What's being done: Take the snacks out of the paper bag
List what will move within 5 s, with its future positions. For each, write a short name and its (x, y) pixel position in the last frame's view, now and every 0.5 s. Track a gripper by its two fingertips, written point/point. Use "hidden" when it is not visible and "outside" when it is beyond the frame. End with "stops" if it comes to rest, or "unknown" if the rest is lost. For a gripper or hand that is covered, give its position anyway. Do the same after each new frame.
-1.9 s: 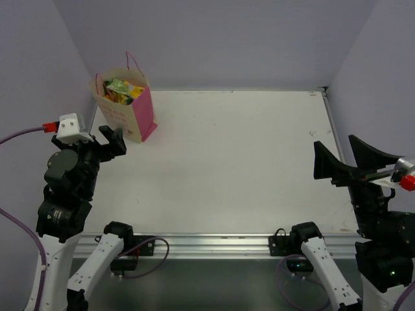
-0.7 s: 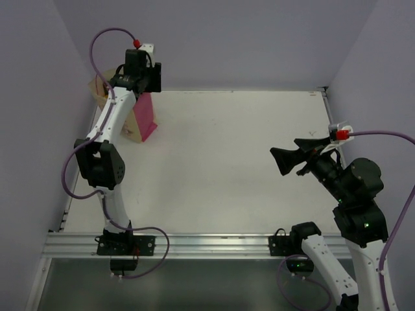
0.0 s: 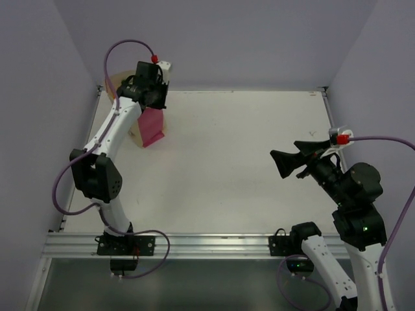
pink and beige paper bag: (139, 111) (181, 134) (183, 135) (183, 134) (179, 131) (181, 140) (183, 143) (185, 144) stops
small light green snack packet: hidden (185, 117) (184, 118) (184, 118) (184, 118) (192, 133) (191, 141) (192, 145) (193, 147) (199, 145) hidden
dark green candy bag: hidden (181, 126) (181, 125) (181, 124) (180, 123) (185, 136) (185, 144) (187, 147) (190, 147) (199, 143) (209, 143)
yellow snack packet: hidden (191, 132) (191, 132) (190, 131) (185, 132) (189, 146) (191, 154) (193, 158) (194, 159) (196, 160) (198, 160)
red and yellow Fox's candy bag: hidden (199, 130) (199, 129) (198, 129) (195, 130) (197, 146) (198, 156) (199, 160) (200, 161) (201, 162) (203, 164)
orange snack bag: hidden (170, 129) (170, 127) (169, 126) (167, 121) (173, 127) (181, 127) (185, 127) (186, 128) stops
robot's left gripper: (164, 105)/(164, 105) (178, 124)/(196, 132) (147, 122)/(166, 120) (154, 126)/(155, 126) (150, 114)/(150, 114) (160, 115)/(160, 115) (171, 118)/(171, 118) (177, 121)/(177, 121) stops
robot's right gripper: (272, 149)/(293, 141) (272, 150)/(294, 141) (272, 150)/(294, 141) (271, 151)/(293, 142) (237, 145)/(255, 131) (181, 120)/(200, 113) (187, 133)/(203, 133) (191, 136)/(206, 138) (192, 133)/(203, 135) (202, 137)/(202, 137) (207, 127)/(207, 127)

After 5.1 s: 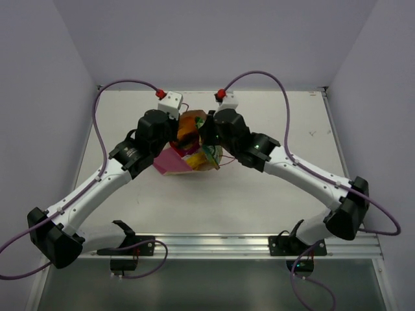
small light green snack packet: hidden (190, 148) (189, 143) (189, 145) (229, 124) (248, 148) (249, 153) (250, 152) hidden hidden (250, 152)
dark green candy bag: (209, 144) (202, 154) (200, 151) (200, 152) (200, 151) (199, 152) (200, 152) (200, 151) (208, 146) (249, 121) (271, 112)
robot's right gripper: (199, 130)/(199, 130) (181, 139)/(190, 137) (193, 126)/(204, 124) (189, 138)/(192, 137) (233, 118)/(234, 118) (253, 142)/(254, 142) (242, 128)/(262, 132) (193, 138)/(214, 134) (201, 144)/(202, 144) (226, 120)/(227, 120) (272, 115)/(273, 115)

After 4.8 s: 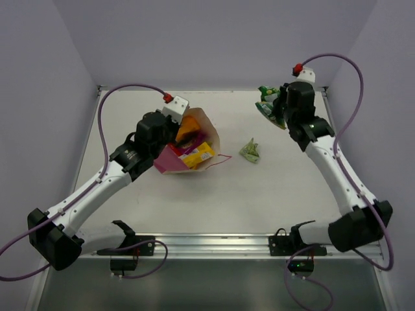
dark green candy bag: (272, 108) (269, 121) (267, 129) (267, 129) (267, 129) (267, 129) (267, 129) (267, 129) (267, 129) (267, 129) hidden
yellow snack packet: (198, 155) (199, 156) (199, 156) (198, 157) (196, 158) (196, 157) (196, 156) (198, 156) (220, 146) (245, 153) (242, 170)
robot's right gripper: (275, 102)/(276, 102) (267, 117)/(274, 119) (226, 113)/(243, 110) (187, 161)/(202, 149) (190, 162)/(201, 153) (200, 151)/(200, 151) (190, 149)/(206, 146) (195, 152)/(201, 152) (206, 135)/(210, 136) (245, 156)/(248, 156) (230, 154)/(248, 155)

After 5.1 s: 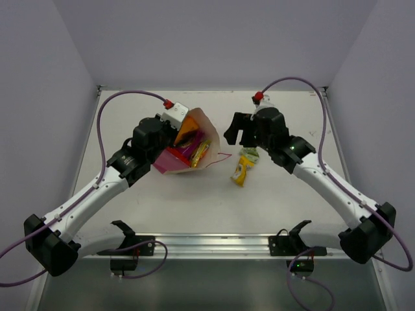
pink and beige paper bag: (187, 143) (187, 143) (187, 144) (187, 144) (187, 144) (187, 145) (187, 145) (202, 157) (180, 142) (170, 133) (177, 134)
red and yellow Fox's candy bag: (200, 153) (200, 154) (200, 156) (200, 156) (202, 156) (203, 155) (214, 139) (265, 94) (286, 117) (285, 144) (283, 158)
purple snack bag: (192, 144) (191, 147) (191, 148) (192, 147) (193, 147) (194, 146) (196, 145) (216, 155) (193, 147) (182, 138) (185, 138)
orange snack bag: (186, 130) (187, 130) (187, 130) (188, 131) (188, 131) (188, 131) (189, 132) (202, 148) (182, 135) (173, 125) (177, 124)
robot's left gripper: (176, 125)/(176, 125) (178, 126)/(178, 126) (179, 126)/(179, 126) (179, 126)/(179, 126) (180, 126)/(180, 126) (181, 127)/(181, 127) (176, 126)/(176, 126) (177, 131)/(177, 131) (162, 117)/(162, 117) (158, 109)/(158, 109) (171, 119)/(171, 119)
robot's right gripper: (224, 135)/(243, 135) (190, 143)/(203, 143) (188, 144)/(198, 146) (196, 146)/(207, 149) (203, 147)/(212, 150) (203, 151)/(208, 153) (206, 130)/(206, 130) (266, 88)/(266, 88) (293, 113)/(293, 113) (295, 140)/(295, 140) (281, 129)/(295, 142)

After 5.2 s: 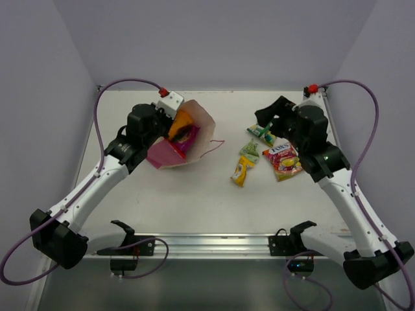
pink and beige paper bag: (181, 136) (184, 138) (184, 140) (184, 140) (184, 137) (191, 134) (182, 139) (187, 138) (186, 141) (176, 138) (173, 141)
purple snack bag: (187, 139) (189, 142) (189, 144) (191, 145) (195, 138) (197, 129) (189, 135) (190, 124) (204, 92) (246, 90) (219, 127)
orange snack bag: (180, 125) (185, 126) (188, 126) (189, 126) (186, 126) (186, 121) (183, 126) (182, 127) (185, 132) (180, 134) (177, 138)
robot's left gripper: (171, 116)/(171, 116) (177, 120)/(177, 120) (181, 122)/(181, 122) (183, 122)/(183, 122) (177, 120)/(177, 120) (174, 113)/(174, 113) (177, 122)/(177, 122) (171, 123)/(171, 123) (163, 120)/(163, 120) (150, 117)/(150, 117) (154, 118)/(154, 118)
robot's right gripper: (257, 112)/(272, 119) (189, 124)/(203, 126) (188, 137)/(202, 140) (189, 144)/(198, 147) (192, 137)/(192, 137) (192, 124)/(193, 124) (185, 132)/(185, 132) (183, 117)/(183, 117) (208, 83)/(209, 83) (246, 80)/(246, 80) (218, 120)/(230, 123)

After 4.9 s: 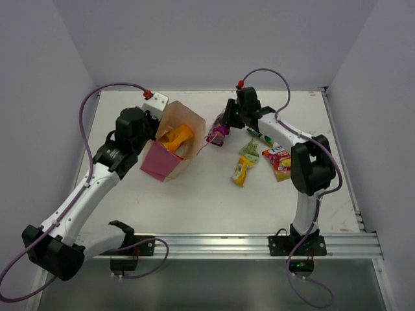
pink and beige paper bag: (173, 141) (176, 141) (182, 143) (186, 147) (187, 148) (191, 148) (190, 145) (185, 142) stops
orange snack bag: (177, 138) (179, 139) (185, 142) (187, 143) (187, 141) (189, 139) (186, 133) (201, 114) (243, 75) (296, 109) (300, 128)
robot's left gripper: (153, 118)/(153, 118) (161, 120)/(161, 120) (166, 122)/(166, 122) (173, 125)/(173, 125) (176, 127)/(176, 127) (173, 126)/(173, 126) (171, 125)/(171, 125) (165, 124)/(165, 124) (162, 123)/(162, 123) stops
robot's right gripper: (221, 122)/(227, 124) (207, 84)/(225, 88) (179, 125)/(196, 129) (182, 143)/(200, 149) (186, 143)/(194, 145) (192, 141)/(192, 141) (190, 132)/(190, 132) (189, 109)/(190, 109) (245, 69)/(246, 69) (305, 99)/(305, 99) (290, 105)/(304, 117)

